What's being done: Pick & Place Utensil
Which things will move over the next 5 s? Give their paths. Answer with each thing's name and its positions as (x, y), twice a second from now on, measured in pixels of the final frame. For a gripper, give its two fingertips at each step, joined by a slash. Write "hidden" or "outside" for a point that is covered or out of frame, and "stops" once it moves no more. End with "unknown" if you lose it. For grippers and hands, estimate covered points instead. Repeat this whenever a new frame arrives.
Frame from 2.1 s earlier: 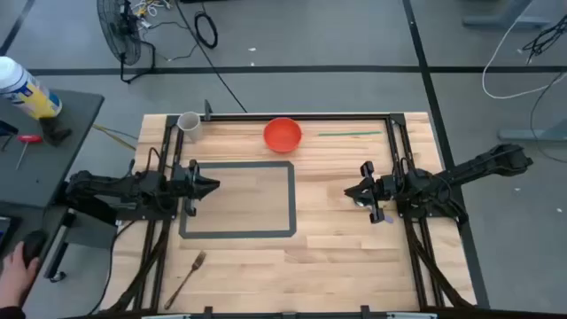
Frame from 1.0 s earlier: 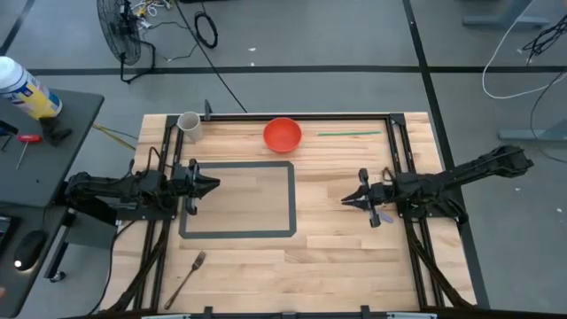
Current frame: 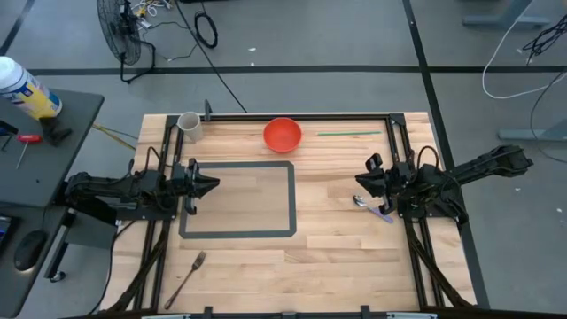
red bowl: (283, 135) (283, 135) (283, 135) (283, 135) (283, 135) (283, 135) (283, 135) (283, 135) (266, 157) (249, 179) (242, 194)
robot's right gripper: (356, 179)/(356, 177) (345, 174)/(345, 171) (312, 157)/(312, 155) (283, 160)/(287, 150) (277, 157)/(280, 146) (278, 155)/(281, 146) (280, 154)/(281, 149) (281, 153)/(282, 149) (275, 153)/(275, 153) (258, 198)/(257, 198) (256, 210)/(255, 209)

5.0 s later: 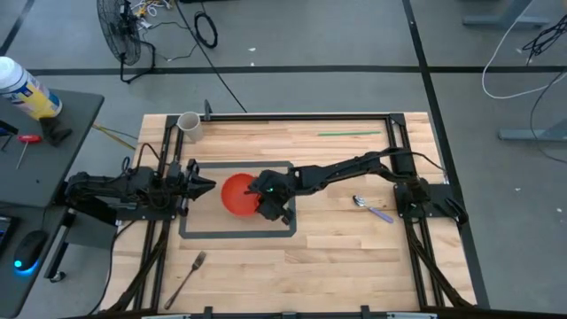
robot's right gripper: (256, 210)/(255, 209) (258, 210)/(258, 210) (260, 202)/(259, 202) (256, 204)/(255, 204) (253, 208)/(251, 206) (255, 213)/(250, 208) (307, 206)/(307, 199) (349, 209)/(353, 204) (371, 213)/(375, 208) (372, 213)/(375, 208) (376, 211)/(379, 207)

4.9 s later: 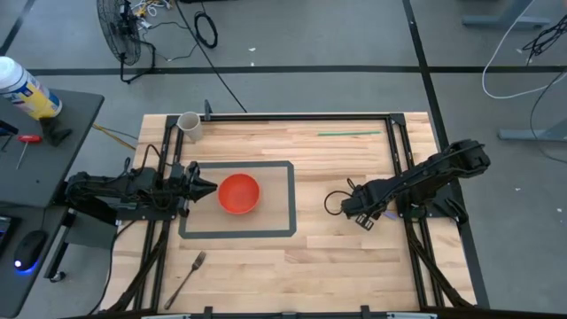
spoon with purple handle: (376, 207) (375, 208) (364, 210) (340, 215) (318, 215) (304, 210) hidden hidden hidden (242, 188) (239, 193)
robot's left gripper: (217, 186)/(217, 188) (217, 186)/(217, 188) (217, 187)/(217, 189) (226, 193)/(226, 195) (244, 207)/(242, 215) (232, 212)/(230, 220) (211, 193)/(212, 200) (211, 188)/(212, 195) (215, 188)/(216, 195) stops
robot's right gripper: (375, 210)/(379, 206) (374, 212)/(376, 209) (369, 212)/(371, 210) (339, 215)/(341, 213) (317, 222)/(318, 220) (291, 209)/(292, 206) (254, 196)/(255, 193) (241, 187)/(242, 184) (245, 192)/(245, 189) (243, 194)/(244, 191) (241, 198)/(241, 195)

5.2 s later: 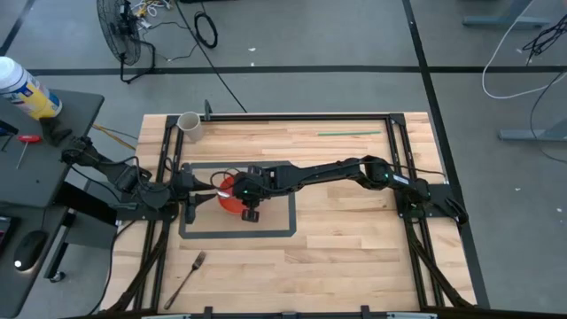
metal fork: (186, 279) (186, 279) (186, 279) (186, 279) (186, 279) (186, 279) (186, 279) (186, 279) (186, 279) (187, 275) (193, 265)
robot's left gripper: (216, 188)/(217, 195) (216, 188)/(217, 195) (216, 188)/(217, 195) (221, 210)/(220, 217) (218, 263)/(216, 269) (192, 284)/(193, 291) (188, 265)/(192, 271) (187, 270)/(193, 277) (186, 272)/(191, 277) (187, 274)/(187, 274) (205, 264)/(205, 264)
robot's right gripper: (241, 198)/(241, 195) (243, 199)/(244, 196) (242, 199)/(243, 196) (247, 218)/(247, 217) (268, 247)/(268, 245) (266, 241)/(266, 238) (264, 234)/(264, 232) (263, 231)/(263, 229) (262, 228)/(262, 226) (261, 226)/(261, 224) (268, 227)/(268, 225)

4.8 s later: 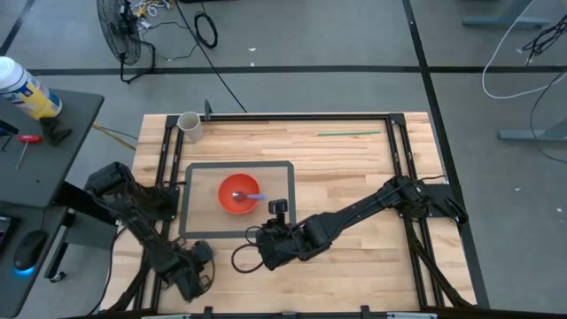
metal fork: (188, 269) (201, 259) (212, 219) (219, 192) (223, 192) (225, 193) stops
robot's left gripper: (197, 266)/(198, 268) (211, 253)/(211, 254) (222, 220)/(223, 221) (228, 189)/(229, 190) (231, 189)/(231, 190) (233, 191)/(233, 192) stops
robot's right gripper: (263, 227)/(263, 225) (277, 228)/(277, 226) (285, 240)/(285, 238) (298, 245)/(299, 243) (300, 245)/(300, 243) (298, 246)/(299, 244) stops

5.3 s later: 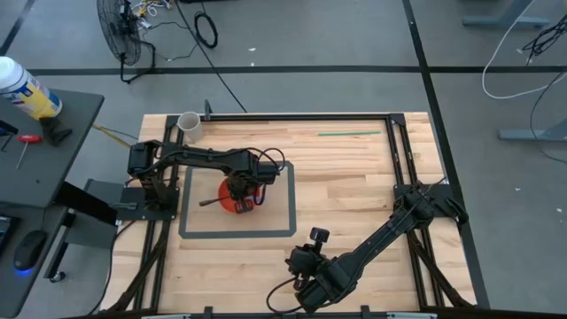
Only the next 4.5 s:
robot's left gripper: (236, 193)/(236, 195) (233, 180)/(233, 182) (212, 138)/(217, 144) (214, 152)/(218, 158) (217, 158)/(221, 164) (198, 133)/(205, 136) (188, 132)/(200, 133) (190, 138)/(207, 136) stops
robot's right gripper: (296, 248)/(297, 246) (296, 248)/(297, 246) (299, 234)/(300, 232) (302, 192)/(308, 181) (308, 145)/(313, 133) (281, 125)/(284, 113) (279, 132)/(282, 120) (279, 132)/(281, 120) (276, 131)/(278, 119) (274, 135)/(276, 122)

